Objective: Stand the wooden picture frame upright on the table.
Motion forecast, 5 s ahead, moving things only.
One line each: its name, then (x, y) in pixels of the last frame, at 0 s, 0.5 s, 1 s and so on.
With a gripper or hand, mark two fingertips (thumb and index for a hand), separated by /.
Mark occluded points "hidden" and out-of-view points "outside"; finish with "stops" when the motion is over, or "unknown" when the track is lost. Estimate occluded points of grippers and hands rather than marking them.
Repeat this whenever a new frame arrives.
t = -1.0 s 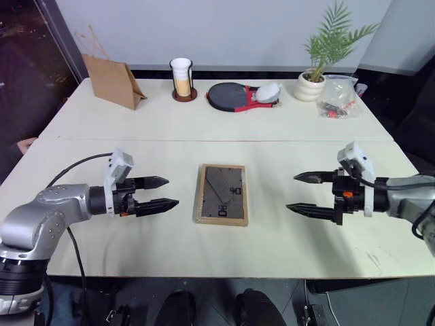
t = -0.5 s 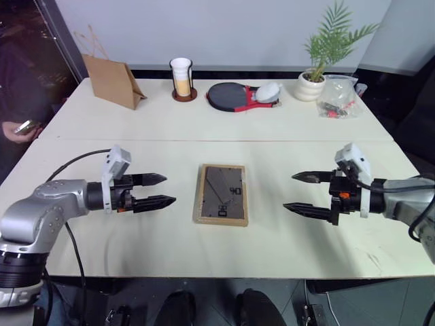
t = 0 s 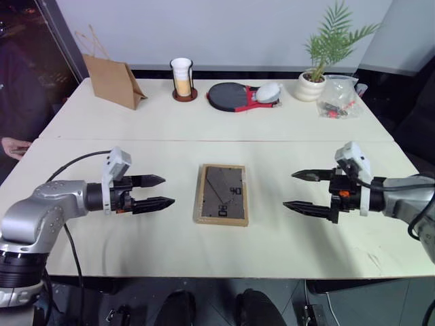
wooden picture frame: (222, 194) (222, 194) (222, 194) (222, 194) (221, 193) (216, 192) (220, 188) (221, 183) (226, 174) (228, 177) (232, 177)
left gripper: (166, 180)/(175, 200) (181, 181)/(191, 190) (179, 181)/(191, 193) (184, 199)/(196, 199) (189, 207)/(203, 201) (192, 208)/(205, 202) (200, 206)/(207, 203) (202, 203)/(208, 200) (205, 198)/(210, 196) (208, 202)/(213, 199) (212, 202)/(217, 200)
right gripper: (291, 175)/(283, 204) (284, 172)/(275, 201) (272, 185)/(272, 192) (261, 199)/(264, 201) (248, 206)/(251, 208) (240, 204)/(243, 206) (243, 203)/(246, 205) (254, 184)/(255, 191) (248, 140)/(240, 166) (236, 146)/(228, 168) (226, 151)/(217, 170)

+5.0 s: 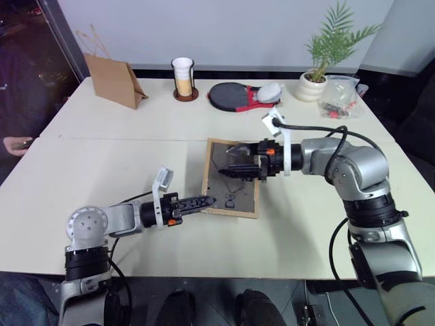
wooden picture frame: (232, 177) (233, 177) (232, 179) (230, 181) (227, 179) (227, 174) (226, 169) (226, 169) (226, 170) (226, 170) (228, 140)
left gripper: (212, 202)/(217, 200) (214, 202)/(219, 199) (213, 204)/(217, 202) (211, 208)/(216, 205) (209, 205)/(213, 202) (208, 201)/(212, 198) (207, 196)/(212, 194) (202, 201)/(208, 198) (193, 212)/(201, 208) (185, 223)/(195, 218) (154, 191)/(163, 203)
right gripper: (226, 151)/(217, 170) (230, 145)/(224, 166) (232, 151)/(224, 172) (227, 153)/(219, 174) (237, 142)/(231, 163) (245, 137)/(242, 159) (252, 132)/(252, 156) (244, 136)/(247, 154) (239, 141)/(242, 152) (234, 145)/(237, 149) (241, 170)/(239, 174)
human hand: (31, 139)/(29, 149) (31, 139)/(28, 149) (31, 139)/(28, 149) (31, 137)/(28, 148) (24, 141)/(23, 151) (23, 140)/(23, 151) (23, 138)/(23, 150) (23, 138)/(22, 151) (22, 140)/(21, 152) (22, 141)/(20, 153) (20, 142)/(18, 154)

